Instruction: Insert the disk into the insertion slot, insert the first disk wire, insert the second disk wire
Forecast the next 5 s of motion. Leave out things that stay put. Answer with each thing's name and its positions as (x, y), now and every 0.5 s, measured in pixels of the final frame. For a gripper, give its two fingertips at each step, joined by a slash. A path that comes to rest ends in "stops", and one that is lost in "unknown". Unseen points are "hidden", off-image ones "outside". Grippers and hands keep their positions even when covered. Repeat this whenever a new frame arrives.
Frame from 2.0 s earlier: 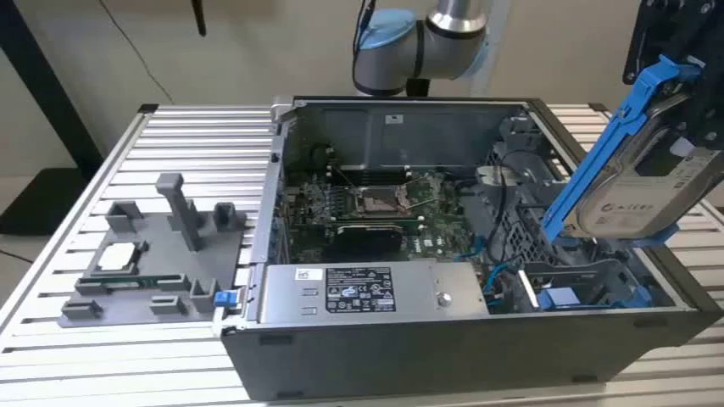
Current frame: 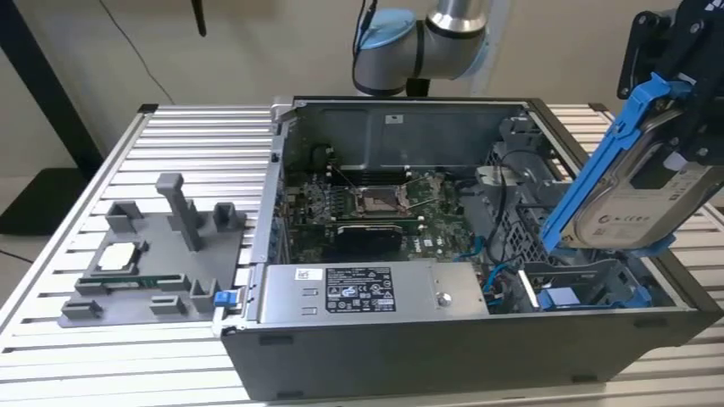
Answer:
hard disk in blue caddy: (653, 173) (651, 180) (649, 188) (647, 193) (644, 199) (640, 205) (636, 211) (631, 219) (628, 225) (623, 232) (619, 238)
gripper: (633, 174)/(633, 174) (631, 181)/(631, 181) (631, 187)/(631, 187) (629, 190)/(629, 190) (625, 194)/(625, 194) (620, 198)/(620, 198) (618, 204)/(618, 204) (614, 211)/(614, 211) (611, 217)/(611, 217) (606, 223)/(606, 223) (602, 228)/(602, 228)

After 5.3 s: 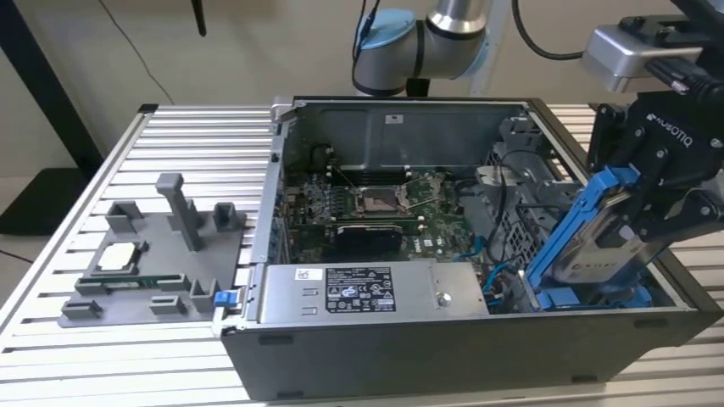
hard disk in blue caddy: (617, 242) (612, 248) (608, 253) (605, 259) (601, 265) (601, 267) (599, 270) (591, 279) (583, 288) (574, 297) (568, 304)
gripper: (599, 232)/(599, 232) (595, 239)/(595, 239) (590, 245)/(590, 245) (587, 250)/(587, 250) (572, 207)/(620, 278) (574, 203)/(624, 274) (574, 201)/(622, 272) (587, 238)/(587, 238) (586, 236)/(586, 236) (585, 234)/(585, 234) (585, 228)/(585, 228)

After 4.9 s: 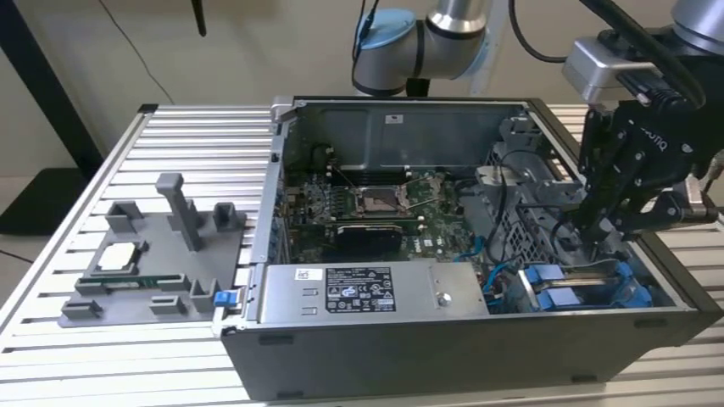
gripper: (586, 230)/(586, 230) (568, 182)/(610, 249) (561, 175)/(600, 238) (556, 174)/(594, 235) (556, 174)/(594, 234) (555, 173)/(593, 234) (557, 173)/(596, 234) (571, 210)/(571, 210) (571, 212)/(571, 212) (572, 216)/(572, 216) (573, 218)/(573, 218)

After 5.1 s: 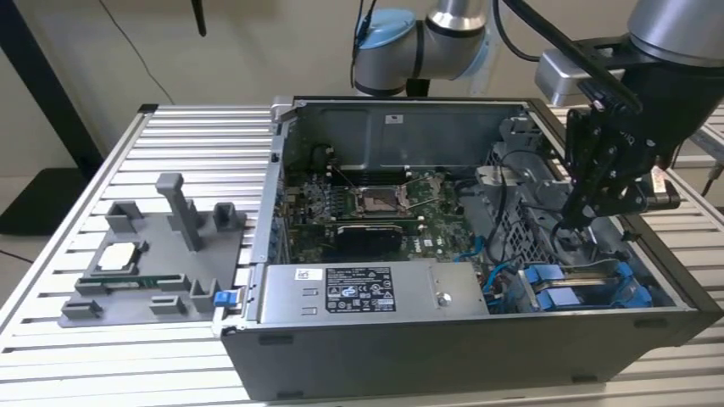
gripper: (573, 218)/(573, 218) (574, 218)/(574, 218) (574, 220)/(574, 220) (575, 225)/(575, 225) (579, 232)/(579, 232) (583, 241)/(583, 241) (591, 250)/(591, 250) (601, 254)/(601, 254) (607, 254)/(607, 254) stops

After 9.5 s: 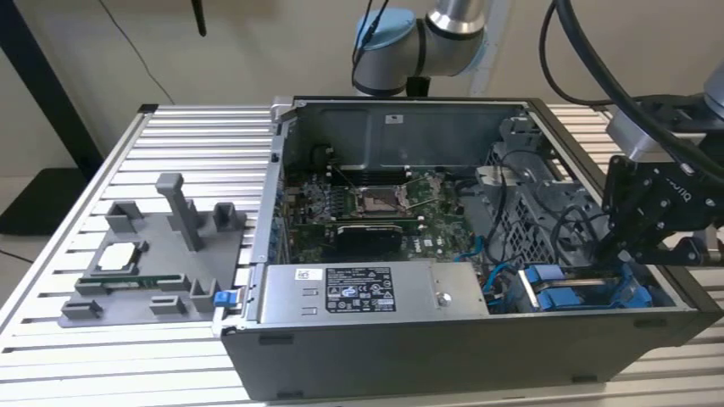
gripper: (604, 259)/(604, 259) (602, 260)/(602, 260) (602, 261)/(602, 261) (601, 263)/(601, 263) (586, 227)/(629, 295) (590, 222)/(634, 290) (599, 209)/(646, 277) (604, 201)/(654, 269) stops

